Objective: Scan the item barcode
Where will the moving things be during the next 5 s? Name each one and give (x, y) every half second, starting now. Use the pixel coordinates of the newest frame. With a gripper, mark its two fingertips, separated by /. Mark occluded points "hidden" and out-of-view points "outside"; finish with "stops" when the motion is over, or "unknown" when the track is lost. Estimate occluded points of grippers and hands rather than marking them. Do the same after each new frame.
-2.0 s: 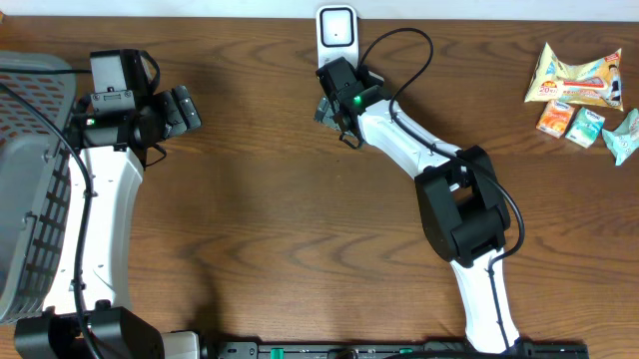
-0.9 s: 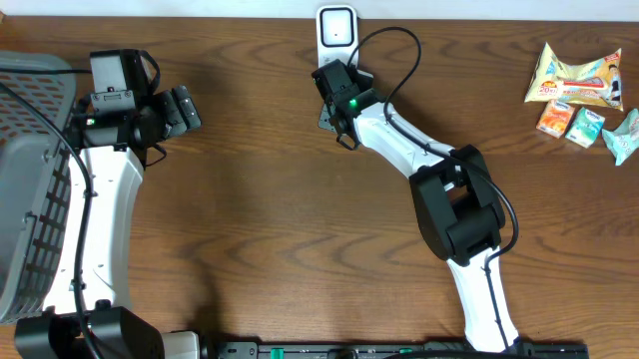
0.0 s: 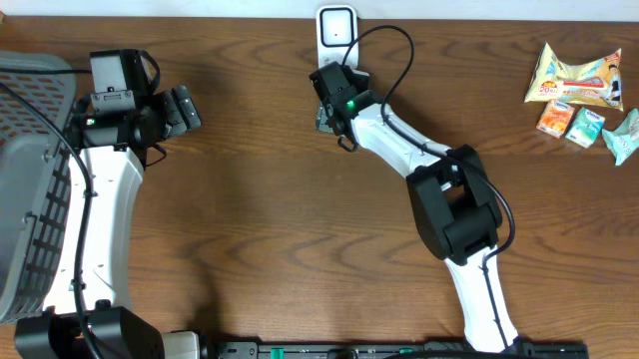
robot's right gripper: (329, 116)/(360, 122) (333, 117)/(360, 122) (335, 114)/(356, 116) (331, 107)/(356, 109) (329, 96)/(353, 97) (320, 52)/(348, 49) (322, 38)/(349, 32) (314, 70)/(340, 63) (314, 84)/(342, 77) stops

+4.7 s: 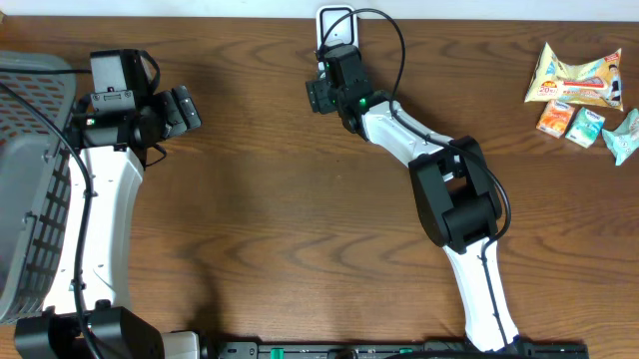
small dark green packet with round white logo: (333, 84) (333, 84) (333, 84) (333, 84) (332, 84) (330, 85) (329, 99) (329, 108) stops
robot's right gripper: (312, 87)/(343, 77) (319, 91)/(351, 82) (318, 91)/(352, 83) (320, 93)/(350, 87) (319, 89)/(343, 84) (317, 89)/(340, 84) (312, 66)/(337, 61) (314, 76)/(343, 70) (308, 92)/(341, 84) (321, 95)/(349, 88) (330, 97)/(352, 94)

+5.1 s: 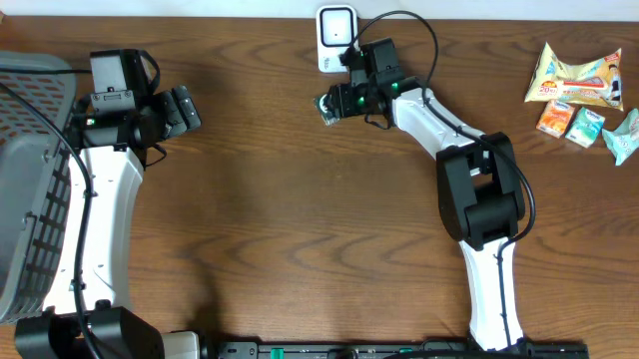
small dark green packet with round white logo: (329, 108) (320, 111) (313, 114) (313, 114) (314, 114) (314, 114) (314, 114) (324, 115) (331, 118) (328, 119) (326, 123)
robot's left gripper: (137, 126)/(186, 107) (137, 126)/(186, 107) (138, 127)/(186, 106) (211, 104)/(243, 92) (254, 87)/(256, 87) (278, 100)/(279, 99) (284, 110)/(285, 110) (311, 118)/(312, 118) (312, 123)/(313, 123) stops
robot's right gripper: (325, 103)/(345, 100) (312, 119)/(328, 118) (348, 93)/(378, 95) (355, 87)/(392, 90) (354, 87)/(391, 90) (350, 95)/(371, 97) (349, 97)/(366, 100) (335, 108)/(362, 112) (330, 102)/(354, 104) (316, 111)/(334, 114) (307, 117)/(317, 121)

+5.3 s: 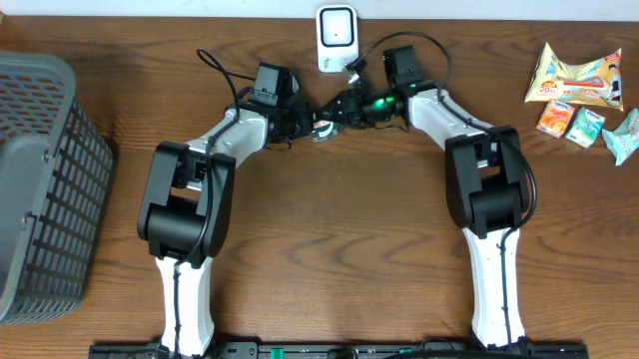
small dark green packet with round white logo: (326, 125) (324, 128) (321, 129) (327, 97) (339, 20) hidden hidden hidden hidden (527, 70) (527, 70)
robot's left gripper: (307, 124)/(308, 123) (304, 124)/(305, 124) (302, 124)/(305, 123) (280, 120)/(287, 118) (246, 118)/(275, 105) stops
robot's right gripper: (319, 114)/(327, 118) (323, 125)/(331, 129) (322, 127)/(326, 128) (329, 97)/(332, 98) (344, 13)/(348, 13) outside (339, 0)/outside (390, 1)/(395, 1) (519, 45)/(531, 46) (548, 74)/(569, 79) (461, 60)/(503, 66)

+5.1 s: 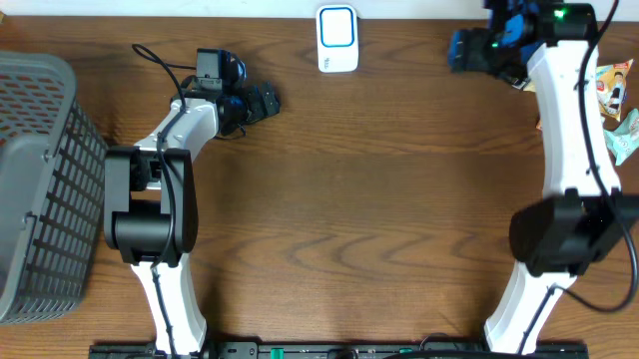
robot's right gripper: (443, 60)/(488, 63) (414, 97)/(463, 87) (431, 141)/(483, 123) (430, 214)/(478, 197) (429, 216)/(476, 199) (413, 200)/(456, 179) (414, 227)/(458, 205) (419, 226)/(466, 203) (431, 216)/(484, 197) (441, 211)/(496, 197) (454, 206)/(509, 200)

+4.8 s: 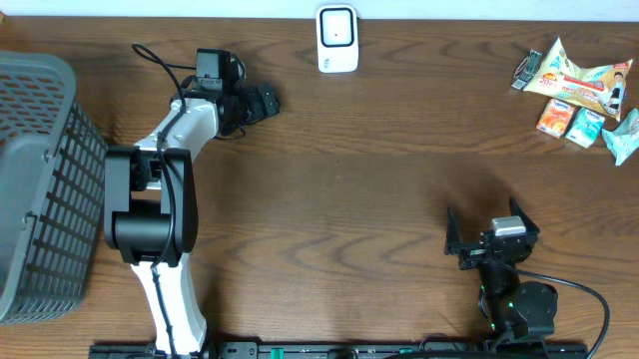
robot's left gripper: (242, 118)/(277, 103) (242, 118)/(277, 103) (242, 118)/(277, 102) (242, 118)/(277, 103) (241, 121)/(276, 106) (228, 146)/(266, 134) (220, 151)/(260, 142) (202, 147)/(249, 148) (189, 181)/(240, 187) (184, 196)/(236, 201) (180, 202)/(231, 205)

